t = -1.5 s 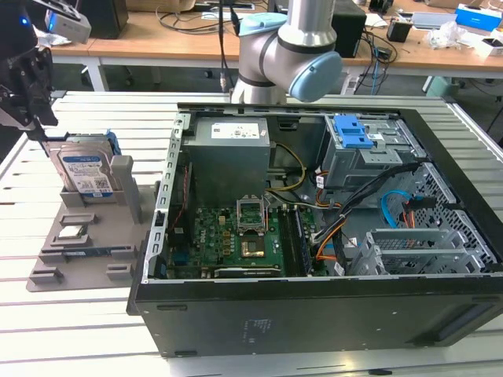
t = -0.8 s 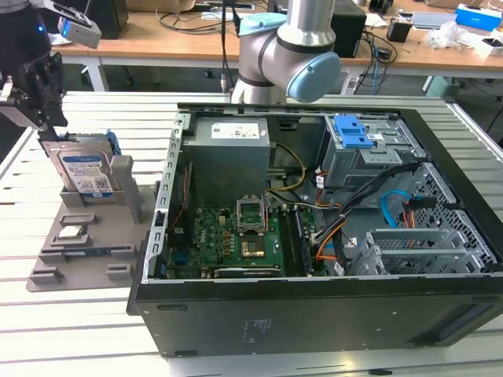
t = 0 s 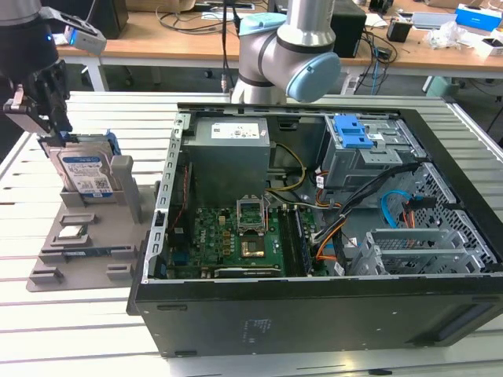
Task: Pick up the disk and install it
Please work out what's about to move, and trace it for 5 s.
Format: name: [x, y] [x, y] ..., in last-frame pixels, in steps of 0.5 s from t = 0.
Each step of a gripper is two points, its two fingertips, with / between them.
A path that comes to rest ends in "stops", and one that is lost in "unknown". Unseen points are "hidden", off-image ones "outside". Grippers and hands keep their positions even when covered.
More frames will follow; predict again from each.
hard disk in blue caddy: [86, 167] [86, 167] [86, 167] [86, 167] [86, 167] [86, 167] [85, 162] [84, 157] [82, 154] [81, 148] [80, 143]
robot gripper: [56, 145]/[66, 131] [62, 152]/[71, 138] [67, 158]/[75, 145] [73, 164]/[80, 152] [73, 164]/[79, 154] [73, 164]/[79, 154] [71, 159]/[77, 149] [69, 153]/[75, 143] [67, 150]/[74, 139] [66, 145]/[72, 134] [64, 139]/[70, 129]

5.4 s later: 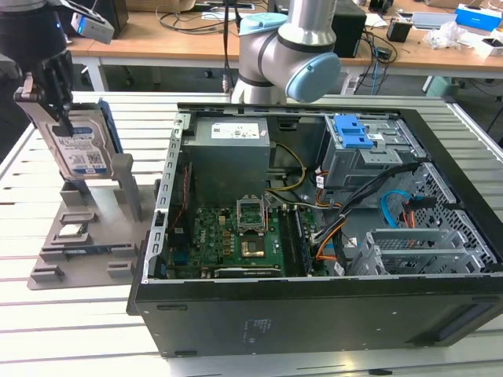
hard disk in blue caddy: [79, 140] [77, 135] [76, 132] [75, 129] [74, 126] [73, 123] [71, 119] [71, 115] [70, 112] [68, 109] [67, 106]
robot gripper: [63, 135]/[69, 125] [61, 130]/[68, 120] [60, 126]/[66, 116] [58, 123]/[64, 112] [57, 120]/[63, 110] [56, 116]/[63, 107] [55, 112]/[62, 103] [54, 108]/[61, 99] [53, 105]/[60, 96] [52, 101]/[59, 92] [51, 98]/[58, 89]

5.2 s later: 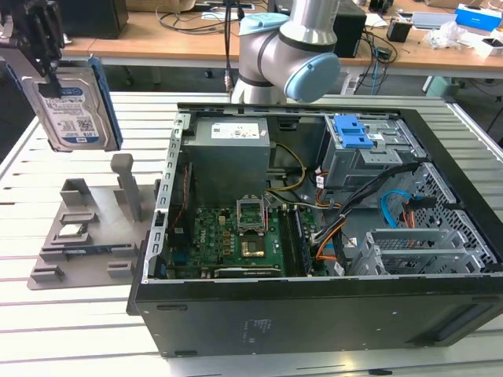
hard disk in blue caddy: [67, 104] [66, 101] [65, 98] [64, 94] [63, 90] [61, 84] [59, 76] [57, 69] [55, 62] [52, 53] [49, 44]
robot gripper: [50, 97]/[57, 87] [49, 93]/[56, 83] [48, 89]/[55, 80] [47, 86]/[54, 76] [46, 81]/[53, 72] [44, 75]/[51, 66] [41, 66]/[48, 58] [38, 59]/[46, 50] [35, 52]/[43, 43] [31, 41]/[40, 33] [28, 31]/[36, 23]

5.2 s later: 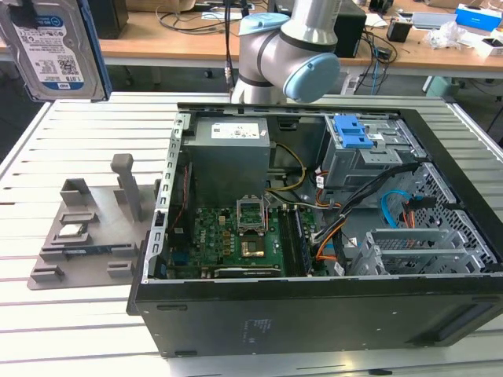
hard disk in blue caddy: [48, 40] [45, 33] [44, 29] [48, 29] [62, 29] [84, 30] [103, 30] [117, 31] [132, 31] [148, 32] [168, 32]
robot gripper: [26, 27]/[35, 19] [22, 19]/[31, 11] [20, 14]/[29, 7] [25, 13]/[34, 6] [39, 14]/[47, 6] [62, 15]/[70, 7] [83, 15]/[90, 7] [98, 16]/[104, 8] [114, 16]/[119, 9] [131, 17]/[136, 9] [151, 17]/[156, 10]

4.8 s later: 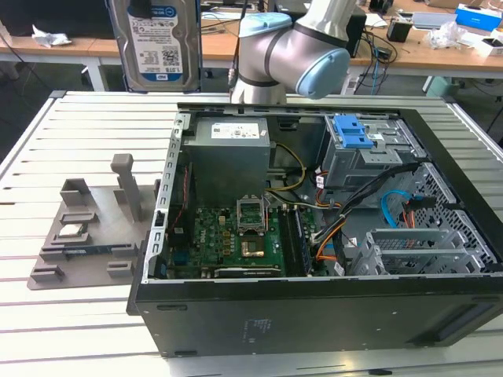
hard disk in blue caddy: [157, 32] [183, 33] [203, 33] [219, 34] [232, 35] [253, 35] [264, 37] [265, 42] [265, 46] [266, 49] [267, 53]
robot gripper: [141, 17]/[145, 9] [168, 18]/[171, 10] [189, 18]/[192, 11] [206, 19]/[208, 11] [221, 20]/[222, 12] [243, 21]/[244, 13] [254, 23]/[254, 15] [255, 28]/[255, 20] [256, 31]/[255, 23] [257, 35]/[256, 26] [258, 39]/[257, 30]

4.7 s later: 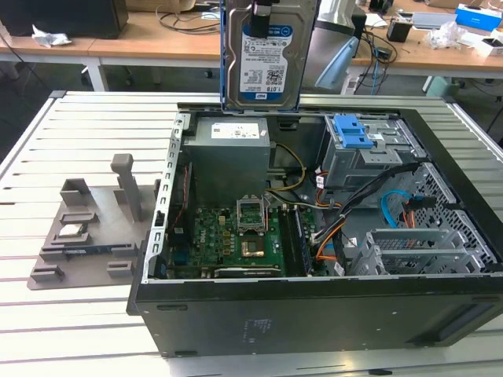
hard disk in blue caddy: [266, 51] [267, 55] [267, 59] [268, 62] [269, 67] [270, 73] [272, 80] [273, 86] [275, 92] [276, 99] [278, 107]
robot gripper: [258, 37]/[257, 28] [258, 40]/[258, 31] [259, 44]/[258, 35] [259, 48]/[259, 38] [260, 53]/[259, 43] [261, 59]/[261, 48] [263, 66]/[262, 55] [264, 72]/[264, 61] [265, 79]/[265, 67] [267, 86]/[266, 74] [268, 94]/[267, 82]

